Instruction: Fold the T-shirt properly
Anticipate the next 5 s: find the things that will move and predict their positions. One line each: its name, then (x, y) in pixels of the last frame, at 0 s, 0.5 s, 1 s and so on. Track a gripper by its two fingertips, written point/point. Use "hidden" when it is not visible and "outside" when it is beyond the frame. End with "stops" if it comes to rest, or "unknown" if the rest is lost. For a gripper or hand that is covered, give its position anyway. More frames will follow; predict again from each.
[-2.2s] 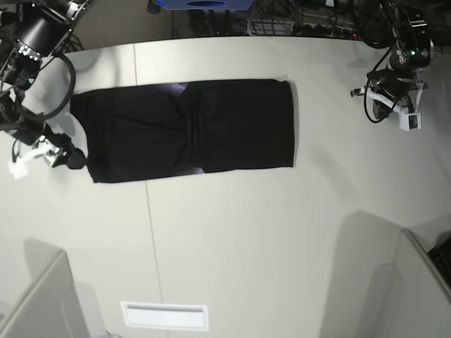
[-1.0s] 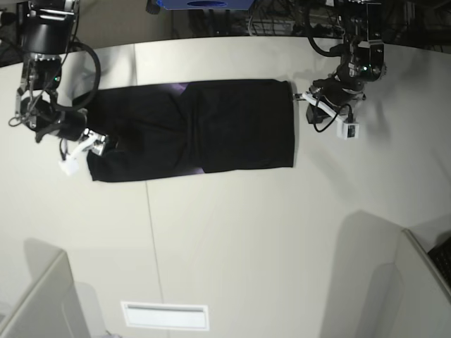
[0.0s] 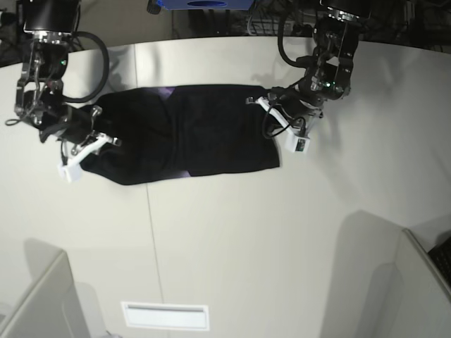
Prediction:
black printed T-shirt: (179, 132) (193, 131) (206, 130) (215, 129) (217, 129) (218, 127) (218, 127) (218, 127) (222, 125) (229, 123) (212, 123)
robot's left gripper: (260, 130)/(260, 130) (257, 129)/(257, 129) (256, 129)/(256, 129) (262, 125)/(262, 125) (341, 110)/(341, 110) (357, 112)/(357, 112) (330, 108)/(330, 108) (287, 137)/(253, 130) (270, 127)/(256, 129) (270, 140)/(268, 139) (243, 154)/(242, 152)
robot's right gripper: (121, 155)/(119, 154) (177, 149)/(174, 149) (193, 152)/(190, 151) (215, 144)/(211, 143) (233, 147)/(213, 143) (284, 128)/(262, 132) (199, 158)/(198, 158) (150, 149)/(149, 149) (144, 147)/(144, 147) (116, 147)/(116, 147) (97, 132)/(96, 132)

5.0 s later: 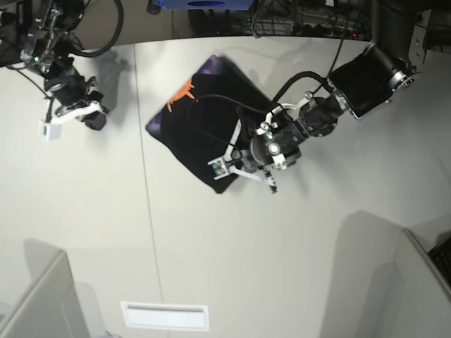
black printed T-shirt: (212, 123) (201, 120) (198, 119) (197, 117) stops
robot's left gripper: (243, 154)/(242, 152) (213, 157)/(213, 155) (196, 156)/(196, 153) (196, 157)/(197, 153) (195, 187)/(200, 152) (188, 232)/(180, 190) (283, 149)/(283, 149) (319, 47)/(319, 46) outside outside (286, 3)/(286, 3)
robot's right gripper: (97, 132)/(96, 132) (92, 118)/(92, 118) (92, 114)/(92, 114) (92, 114)/(92, 114) (92, 114)/(92, 114) (97, 108)/(97, 108) (87, 100)/(86, 100) (67, 34)/(67, 34) outside outside outside

